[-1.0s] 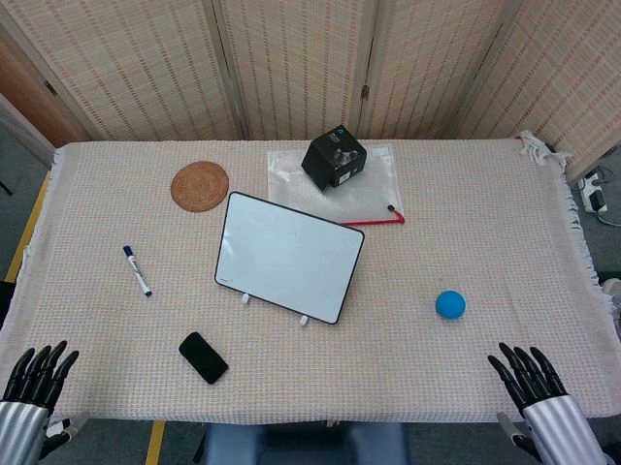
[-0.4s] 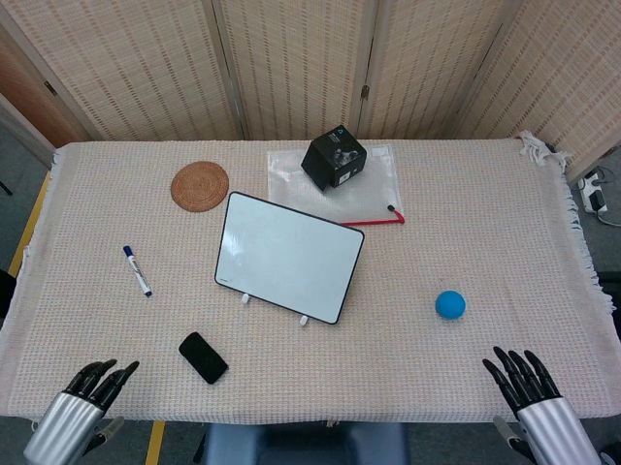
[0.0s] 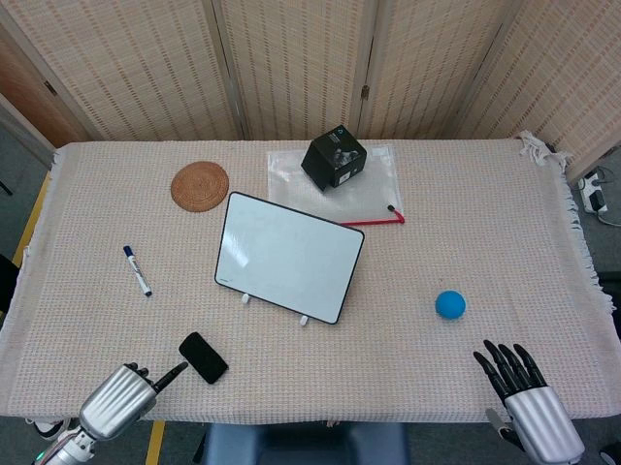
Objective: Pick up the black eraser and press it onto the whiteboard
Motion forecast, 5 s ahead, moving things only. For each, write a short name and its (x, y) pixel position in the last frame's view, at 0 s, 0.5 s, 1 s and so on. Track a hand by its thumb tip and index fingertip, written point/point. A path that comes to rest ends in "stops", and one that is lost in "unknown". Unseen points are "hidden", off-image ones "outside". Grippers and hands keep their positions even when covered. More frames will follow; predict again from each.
black eraser: (204, 357) (204, 357) (204, 357) (204, 357) (202, 360) (201, 357) (210, 325) (224, 288) (239, 268) (255, 266) (264, 265)
left robot hand: (155, 401)/(186, 364) (180, 374)/(207, 343) (190, 368)/(213, 339) (197, 373)/(218, 345) (198, 374)/(221, 352) (199, 370)/(223, 347) (205, 339)/(222, 311) (218, 305)/(231, 271) (233, 283)/(246, 252) (251, 281)/(266, 251) (261, 282)/(278, 253)
right robot hand: (488, 410)/(475, 353) (487, 394)/(475, 337) (487, 389)/(476, 331) (488, 390)/(477, 333) (489, 390)/(478, 333) (490, 392)/(480, 333) (492, 392)/(482, 334) (496, 392)/(487, 334) (500, 391)/(494, 331) (508, 387)/(504, 327) (511, 386)/(508, 325)

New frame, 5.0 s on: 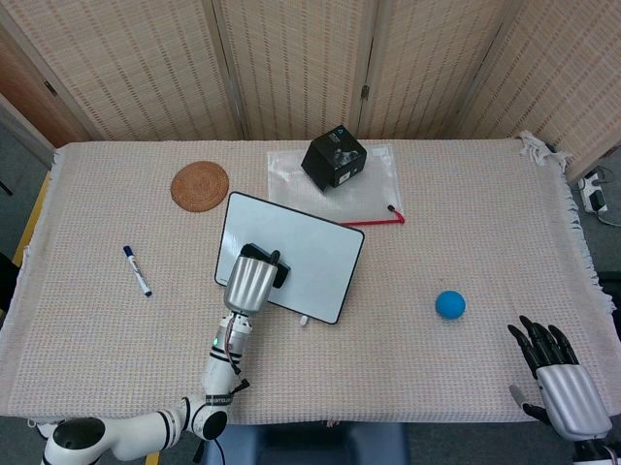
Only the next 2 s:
left robot hand: (261, 282)/(278, 253) (269, 282)/(286, 244) (246, 298)/(261, 242) (162, 345)/(163, 286) (112, 384)/(99, 321)
right robot hand: (511, 386)/(508, 325) (514, 387)/(512, 326) (510, 391)/(506, 331) (503, 395)/(497, 335) (503, 395)/(497, 335)

